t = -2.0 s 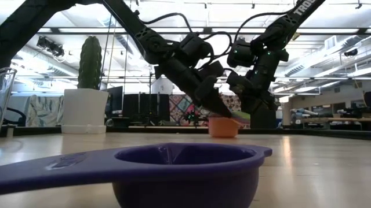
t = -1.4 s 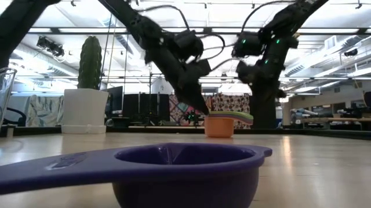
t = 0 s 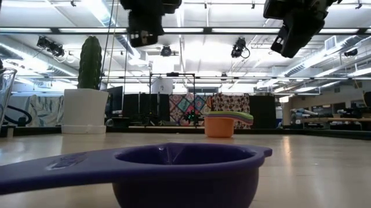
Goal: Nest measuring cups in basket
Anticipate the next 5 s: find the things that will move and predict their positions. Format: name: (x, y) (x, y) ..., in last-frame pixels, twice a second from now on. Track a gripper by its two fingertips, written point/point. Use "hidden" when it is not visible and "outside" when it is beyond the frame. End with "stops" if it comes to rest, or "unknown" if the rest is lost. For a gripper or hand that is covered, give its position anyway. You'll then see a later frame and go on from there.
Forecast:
purple measuring cup: (157, 174) (157, 174) (157, 174) (157, 174) (157, 174) (156, 174) (151, 170) (157, 150) (200, 98) (219, 75) (217, 82)
robot's left gripper: (161, 36)/(161, 19) outside (145, 35)/outside (130, 132)/(137, 104) (142, 146)/(151, 128) (158, 189)/(171, 178) (168, 200)/(171, 199) (176, 182)/(178, 181) (214, 125)/(217, 123) (220, 85)/(222, 84) (209, 84)/(210, 83)
robot's right gripper: (290, 55)/(289, 56) (288, 41)/(288, 41) (290, 21)/(289, 22) (289, 16)/(289, 17) (289, 17)/(289, 17) (290, 16)/(290, 17) (290, 16)/(290, 16) (288, 18)/(287, 18) (284, 21)/(283, 22) (274, 29)/(274, 29) (269, 32)/(269, 32)

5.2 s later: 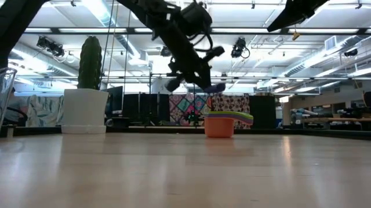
purple measuring cup: (215, 88) (216, 98) (217, 107) (221, 110) (219, 112) stops
robot's left gripper: (210, 93)/(211, 92) (210, 101)/(210, 100) (209, 110)/(210, 110) (213, 107)/(217, 104) (211, 110)/(213, 109) (212, 110)/(214, 108) (212, 109)/(215, 107) (212, 109)/(215, 107) (208, 111)/(211, 109) (210, 106)/(212, 104) (209, 89)/(211, 86)

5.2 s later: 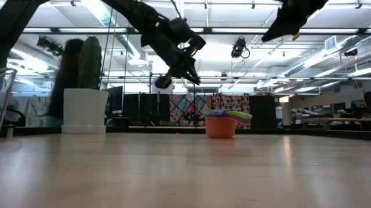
purple measuring cup: (219, 113) (219, 113) (219, 113) (224, 114) stops
robot's left gripper: (200, 85)/(201, 84) (187, 96)/(188, 96) (193, 106)/(193, 106) (209, 120)/(209, 120) (216, 118)/(216, 117) (215, 118)/(216, 118) (207, 96)/(207, 96) (201, 91)/(202, 91) stops
robot's right gripper: (263, 42)/(263, 42) (246, 86)/(246, 86) (249, 113)/(249, 113) (243, 119)/(243, 119) (240, 117)/(240, 117) (241, 113)/(241, 113) (265, 70)/(265, 70) (291, 58)/(290, 58) (287, 55)/(287, 55) (287, 55)/(287, 55) (296, 50)/(296, 51)

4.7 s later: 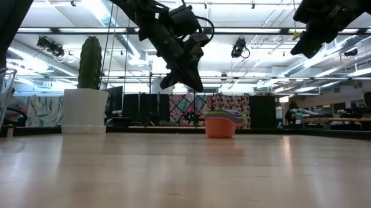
robot's left gripper: (201, 91)/(202, 91) (200, 93)/(201, 92) (213, 102)/(213, 102) (218, 104)/(218, 104) (220, 103)/(220, 103) (220, 104)/(221, 103) (222, 101)/(223, 100) (212, 108)/(215, 106) (208, 111)/(218, 103) (208, 117)/(221, 104) (210, 121)/(224, 107)

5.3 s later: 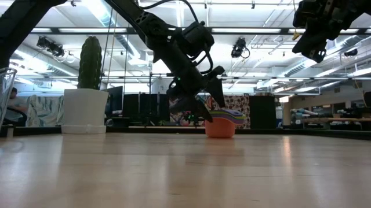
robot's left gripper: (211, 121)/(224, 107) (214, 119)/(224, 106) (215, 125)/(223, 111) (216, 124)/(223, 111) (213, 126)/(221, 113) (210, 128)/(219, 116) (208, 129)/(217, 117) (211, 127)/(218, 115) (213, 125)/(220, 112) (215, 128)/(222, 115) (218, 129)/(225, 116)

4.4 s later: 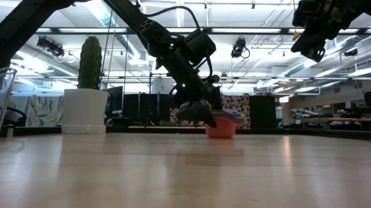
purple measuring cup: (224, 114) (227, 115) (229, 115) (232, 117) (232, 117) (232, 117) (232, 117) (229, 115) (225, 113) (207, 103) (201, 92)
stack of colorful nested measuring cups: (221, 124) (224, 124) (226, 124) (227, 124) (227, 124) (227, 124) (227, 124) (225, 122) (222, 120) (208, 110) (205, 100)
robot's left gripper: (214, 126)/(221, 113) (217, 129)/(224, 116) (221, 126)/(225, 116) (222, 123)/(224, 118) (222, 123)/(224, 118) (222, 122)/(224, 117) (222, 122)/(224, 117) (222, 123)/(225, 118) (217, 119)/(221, 114) (198, 106)/(204, 102) (192, 94)/(199, 90)

